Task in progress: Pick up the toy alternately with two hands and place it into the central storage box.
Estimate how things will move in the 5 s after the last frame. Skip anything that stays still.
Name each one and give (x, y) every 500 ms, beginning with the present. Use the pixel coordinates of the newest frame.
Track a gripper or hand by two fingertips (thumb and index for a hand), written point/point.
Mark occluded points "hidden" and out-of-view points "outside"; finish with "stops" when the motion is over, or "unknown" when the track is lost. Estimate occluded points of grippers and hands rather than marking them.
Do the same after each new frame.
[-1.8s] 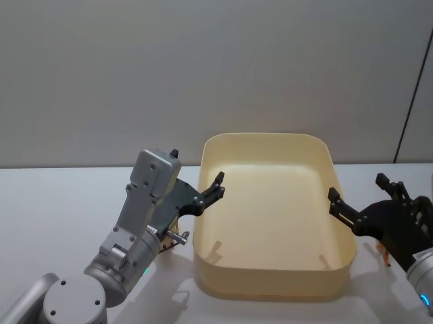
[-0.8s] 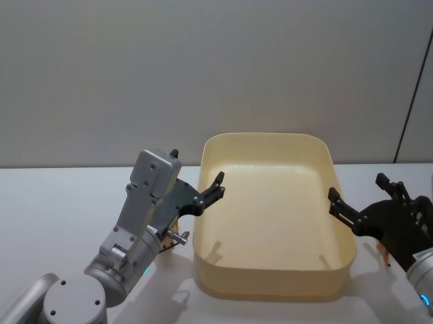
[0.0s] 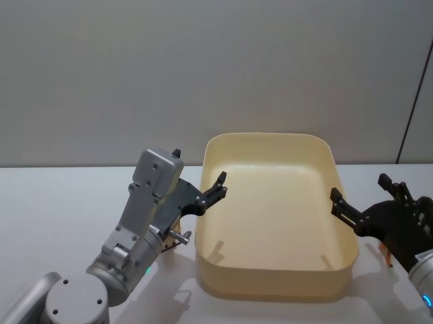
orange toy tiger: (384, 229) (384, 229) (384, 229) (384, 229) (384, 229) (384, 229) (382, 226) (377, 223) (382, 195) (365, 162) (308, 184)
right robot hand: (334, 190)/(382, 176) (350, 192)/(399, 180) (378, 208)/(418, 195) (397, 222)/(432, 210) (385, 228)/(429, 216) (367, 227)/(407, 217) (358, 225)/(388, 218) (364, 224)/(384, 218) (371, 196)/(389, 191) (356, 167)/(373, 158) (307, 149)/(327, 139)
robot's right gripper: (332, 189)/(377, 175) (349, 192)/(395, 179) (387, 207)/outside (398, 223)/outside (383, 228)/(429, 219) (362, 226)/(404, 217) (355, 224)/(383, 217) (361, 222)/(374, 219) (376, 200)/(390, 198) (360, 161)/(373, 157) (311, 144)/(325, 139)

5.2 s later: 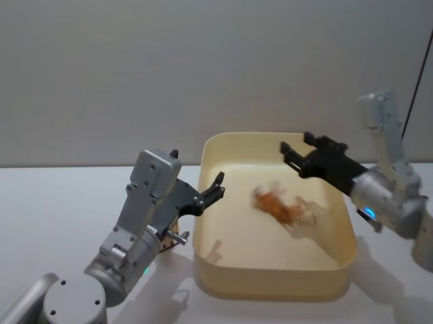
orange toy tiger: (279, 207) (270, 205) (267, 204) stops
black toy animal: hidden hidden hidden hidden (425, 215) (425, 215) (425, 215) (425, 215) (422, 214) (407, 200) (380, 169)
right robot hand: (283, 144)/(306, 134) (275, 143)/(308, 129) outside outside outside outside outside (409, 211)/(432, 202) (403, 211)/(431, 205) (396, 198)/(417, 196) (372, 172)/(392, 167)
robot's right gripper: (285, 142)/(304, 134) (260, 143)/(293, 127) (305, 145)/(343, 131) (378, 165)/(423, 156) outside outside (423, 208)/outside (406, 212)/outside (402, 211)/(430, 207) (406, 208)/(420, 206) (388, 178)/(401, 175)

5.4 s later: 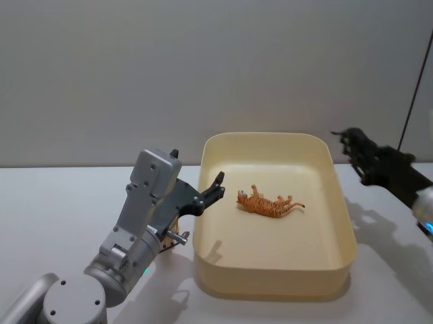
black toy animal: (359, 145) (325, 161) (290, 178) (269, 188) stops
left robot hand: (222, 173)/(175, 151) (222, 173)/(175, 151) (222, 173)/(175, 151) (222, 173)/(175, 151) (222, 173)/(175, 151) (210, 176)/(164, 155) (177, 198)/(132, 177) (169, 219)/(127, 198) (174, 230)/(131, 209) (177, 236)/(136, 216) (181, 235)/(141, 216)
right robot hand: (353, 151)/(371, 143) (320, 143)/(345, 133) (288, 136)/(319, 123) (283, 129)/(319, 115) (319, 130)/(358, 117) (336, 132)/(375, 120) stops
robot's left gripper: (174, 153)/(217, 175) (174, 154)/(217, 175) (174, 154)/(217, 175) (174, 154)/(217, 175) (174, 153)/(217, 175) (160, 157)/(205, 177) (126, 183)/(171, 199) (121, 203)/(164, 222) (127, 213)/(168, 232) (134, 220)/(174, 239) (138, 219)/(177, 238)
robot's right gripper: (352, 146)/(365, 142) (294, 132)/(305, 127) (262, 132)/(288, 121) (283, 127)/(317, 113) (319, 129)/(355, 116) (333, 132)/(371, 119) (337, 133)/(375, 120) stops

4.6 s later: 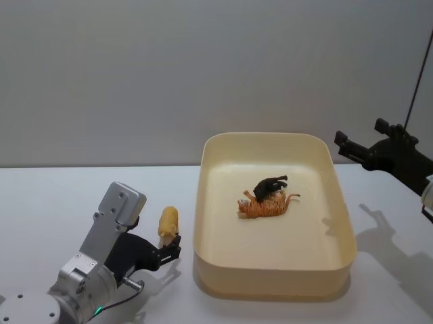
yellow toy cow: (168, 226) (168, 226) (168, 226) (174, 225) (176, 215) (173, 190) (170, 165) (204, 148) (247, 157) (255, 199) (254, 227)
left robot hand: (178, 237)/(137, 217) (182, 234)/(141, 215) (187, 232)/(152, 217) (185, 228)/(163, 219) (181, 217)/(164, 210) (179, 192)/(161, 185) (176, 167)/(158, 160) (210, 151)/(192, 142) (252, 161)/(237, 149) (276, 179)/(254, 156) (290, 191)/(262, 160)
robot's left gripper: (135, 220)/(174, 239) (140, 219)/(178, 237) (150, 220)/(185, 236) (161, 224)/(180, 232) (158, 221)/(170, 226) (137, 196)/(151, 201) (150, 163)/(165, 169) (190, 143)/(203, 151) (237, 151)/(248, 160) (256, 163)/(275, 181) (257, 162)/(286, 193)

